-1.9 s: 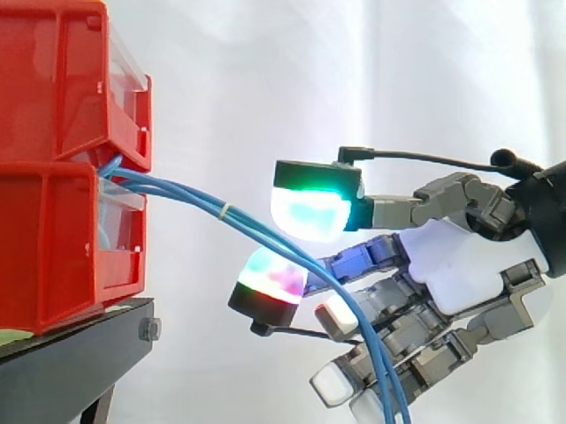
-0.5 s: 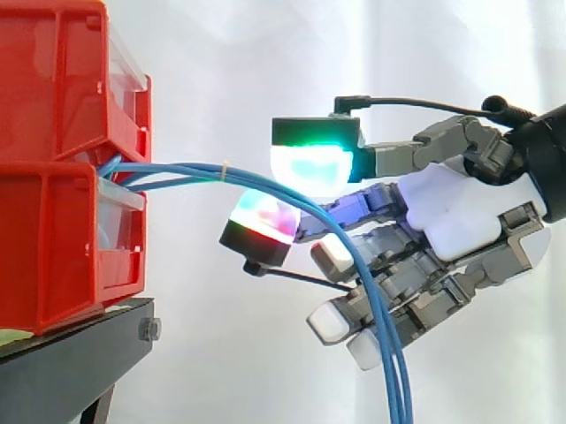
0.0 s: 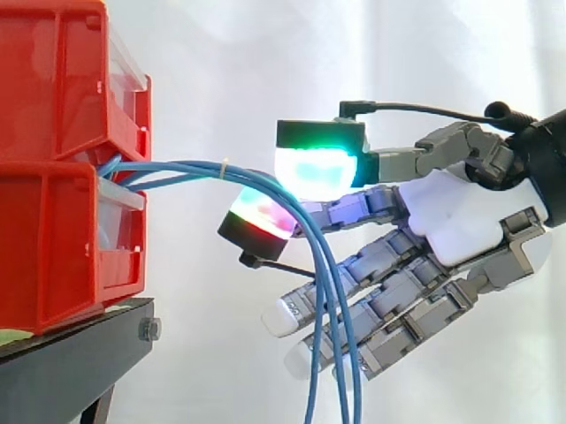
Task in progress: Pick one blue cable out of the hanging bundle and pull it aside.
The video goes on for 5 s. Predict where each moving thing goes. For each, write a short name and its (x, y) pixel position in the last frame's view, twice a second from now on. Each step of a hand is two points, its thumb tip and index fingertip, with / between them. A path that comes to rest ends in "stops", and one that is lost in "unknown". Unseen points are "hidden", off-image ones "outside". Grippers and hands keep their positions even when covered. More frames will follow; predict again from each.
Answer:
blue cable: (301, 212) (299, 199) (296, 211) (296, 225) (295, 236) (291, 250) (326, 247) (355, 239) (377, 231) (373, 221) (371, 212)
blue cable: (292, 207) (218, 261) (216, 261) (217, 261) (217, 261) (217, 261) (212, 264) stops
blue cable with yellow tie: (283, 203) (197, 282) (179, 283) (167, 284) stops
five-fingered robot hand: (302, 190)/(270, 193) (323, 217)/(272, 180) (311, 212)/(272, 200) (304, 214)/(272, 220) (298, 213)/(275, 231) (306, 208)/(285, 247) (295, 211)/(270, 251) (289, 209)/(261, 258) (292, 202)/(264, 269) (300, 191)/(275, 257) (310, 177)/(286, 243)

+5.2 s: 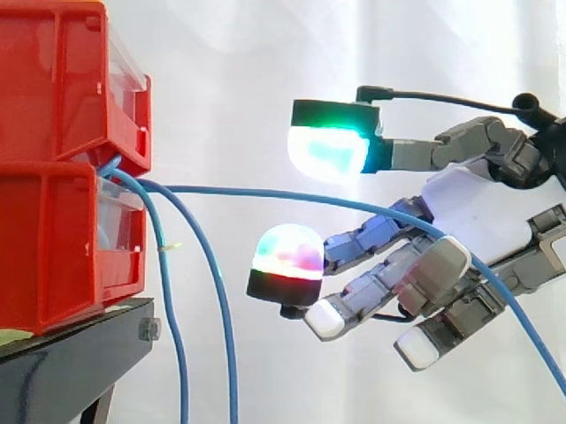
blue cable: (371, 208) (367, 240) (361, 232) (374, 226) (378, 226) (376, 226) (360, 248) (325, 297) (303, 312) (268, 302) (245, 295)
five-fingered robot hand: (315, 170)/(290, 236) (326, 218)/(300, 253) (326, 216)/(296, 234) (318, 198)/(297, 230) (321, 199)/(302, 222) (322, 201)/(304, 219) (333, 230)/(315, 246) (359, 310)/(342, 326) (372, 349)/(355, 364) (376, 389)/(357, 400) (376, 416)/(354, 422)

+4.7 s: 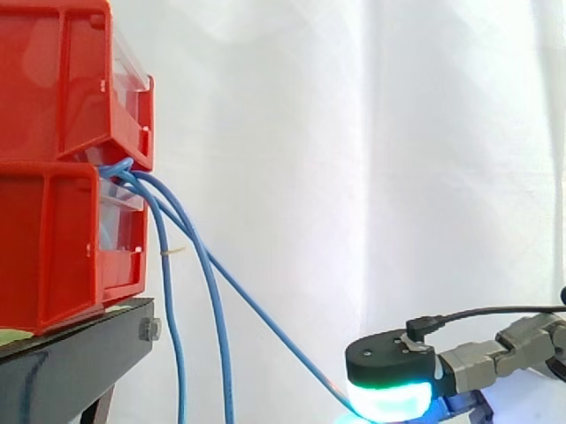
blue cable: (246, 297) (244, 295) (242, 292) (241, 291) (245, 293) (235, 295) (236, 292) (241, 290) stops
five-fingered robot hand: (378, 415)/(358, 422) (374, 416)/(352, 422) (369, 418)/(346, 422) (365, 419)/(341, 422) (359, 406)/(332, 414) (373, 420)/(348, 422) (372, 422)/(346, 422) (367, 422)/(339, 422) stops

